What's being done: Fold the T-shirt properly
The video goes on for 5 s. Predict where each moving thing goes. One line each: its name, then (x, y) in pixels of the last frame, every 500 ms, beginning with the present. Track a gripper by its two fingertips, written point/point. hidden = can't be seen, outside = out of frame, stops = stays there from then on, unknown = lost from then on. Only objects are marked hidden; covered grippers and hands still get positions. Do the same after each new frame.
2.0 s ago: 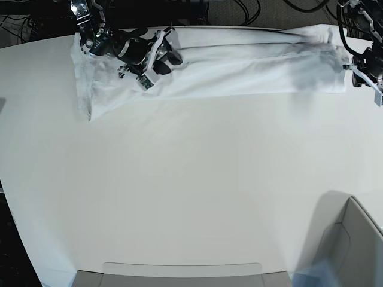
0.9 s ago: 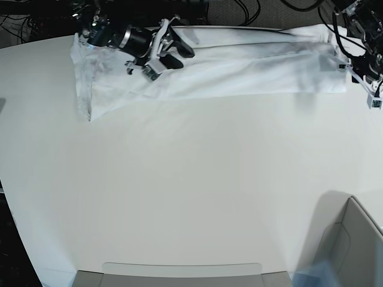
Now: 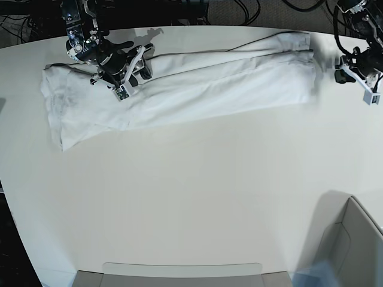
white T-shirt: (174, 88) (174, 88) (174, 88) (174, 88) (209, 90) (197, 94) (194, 94) (192, 94) stops
robot's left gripper: (338, 76)/(329, 75) (310, 70)/(303, 70) (293, 62)/(286, 62) (303, 64)/(301, 64) (346, 89)/(345, 89) (314, 94)/(311, 93) (271, 105)/(268, 103) (256, 108)/(254, 107) (245, 111)/(243, 109) (242, 107)/(235, 102) (229, 121)/(222, 117)
robot's right gripper: (142, 78)/(130, 82) (141, 78)/(130, 82) (141, 78)/(129, 82) (146, 89)/(133, 95) (154, 95)/(140, 101) (142, 102)/(128, 106) (142, 102)/(128, 106) (142, 100)/(128, 104) (138, 102)/(124, 105) (137, 100)/(123, 103) (133, 101)/(119, 104)

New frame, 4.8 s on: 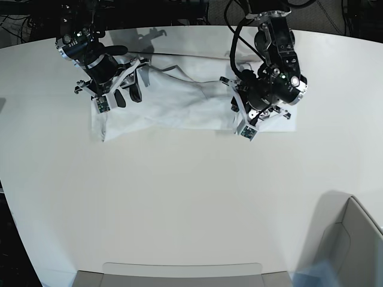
white T-shirt: (190, 94) (190, 94) (189, 94) (187, 93) (186, 93) (190, 94) (172, 106) (158, 119) (187, 119) (201, 117) (210, 115)
robot's left gripper: (234, 108)/(227, 104) (259, 119)/(259, 119) (255, 95)/(255, 95) (250, 93)/(250, 93) (250, 93)/(250, 93) (250, 93)/(250, 93) (263, 102)/(263, 102) (275, 93)/(275, 93) (306, 82)/(306, 82) (306, 80)/(306, 80) (302, 77)/(302, 77)
robot's right gripper: (133, 101)/(119, 104) (122, 116)/(110, 117) (93, 100)/(84, 97) (83, 89)/(77, 85) (91, 95)/(85, 91) (134, 95)/(126, 94) (124, 109)/(120, 109) (90, 141)/(86, 140) (180, 140)/(175, 142) (207, 129)/(203, 132) (243, 105)/(229, 119)

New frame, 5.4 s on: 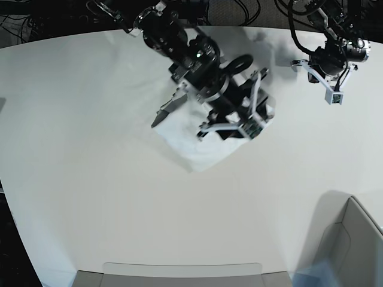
white T-shirt: (210, 115) (211, 115) (212, 115) (213, 116) (218, 114) (226, 110) (229, 110) (230, 111) (249, 123) (286, 143) (291, 142)
robot's left gripper: (302, 77)/(302, 77) (247, 106)/(247, 106) (199, 99)/(199, 99) (210, 77)/(210, 77) (266, 125)/(265, 125) (252, 109)/(251, 109) (248, 106)/(248, 106) (231, 115)/(231, 114) (219, 99)/(219, 99) (291, 129)/(291, 129) (340, 105)/(340, 105)
robot's right gripper: (255, 126)/(240, 138) (167, 148)/(166, 148) (160, 148)/(159, 148) (145, 147)/(144, 147) (183, 82)/(182, 83) (157, 128)/(156, 128) (192, 89)/(191, 89) (129, 113)/(128, 114) (111, 96)/(110, 96) (112, 94)/(110, 94) (122, 51)/(121, 51)

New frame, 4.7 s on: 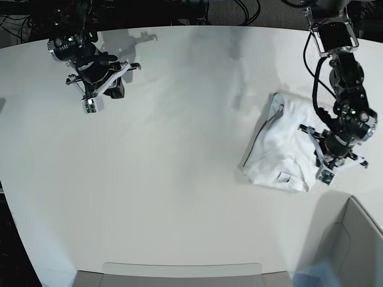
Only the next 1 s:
robot's left gripper: (315, 156)/(314, 155) (356, 65)/(355, 64) outside
robot's right gripper: (116, 95)/(115, 95) (119, 24)/(118, 24) outside

